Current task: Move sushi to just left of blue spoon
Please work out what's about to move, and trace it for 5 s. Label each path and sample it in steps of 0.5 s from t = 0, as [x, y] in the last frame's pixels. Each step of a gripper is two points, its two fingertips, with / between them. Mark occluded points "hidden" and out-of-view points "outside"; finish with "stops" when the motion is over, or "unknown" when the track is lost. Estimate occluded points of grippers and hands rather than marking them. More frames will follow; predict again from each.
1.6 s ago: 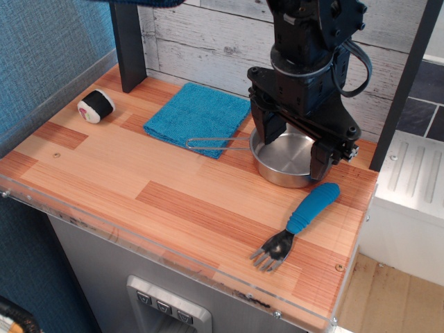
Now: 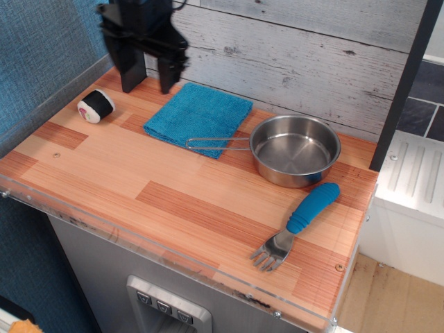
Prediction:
sushi roll: [96, 106] [96, 106] [96, 105] [96, 105] [99, 108] [100, 109] [111, 102] [135, 97] [181, 138] [219, 185] [232, 217]
black robot gripper: [123, 71]/[166, 92] [96, 77]/[137, 96] [88, 89]/[125, 110] [81, 100]/[116, 122] [78, 101]/[112, 124] [88, 109]/[111, 123] [97, 101]/[123, 115] [120, 96]/[149, 111] [166, 137]/[196, 153] [205, 182]/[234, 201] [218, 214]/[246, 234]

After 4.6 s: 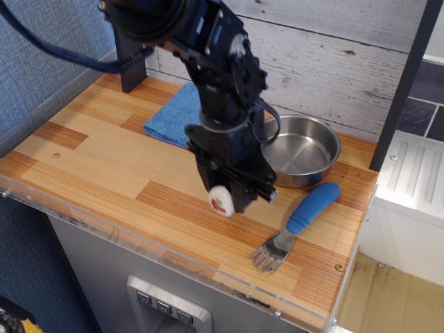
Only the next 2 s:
sushi roll: [226, 194] [233, 220] [234, 228] stops
black robot gripper: [213, 191]/[241, 210] [219, 217]/[247, 237] [213, 223]/[248, 250] [209, 215]/[248, 247] [207, 183]/[251, 209]

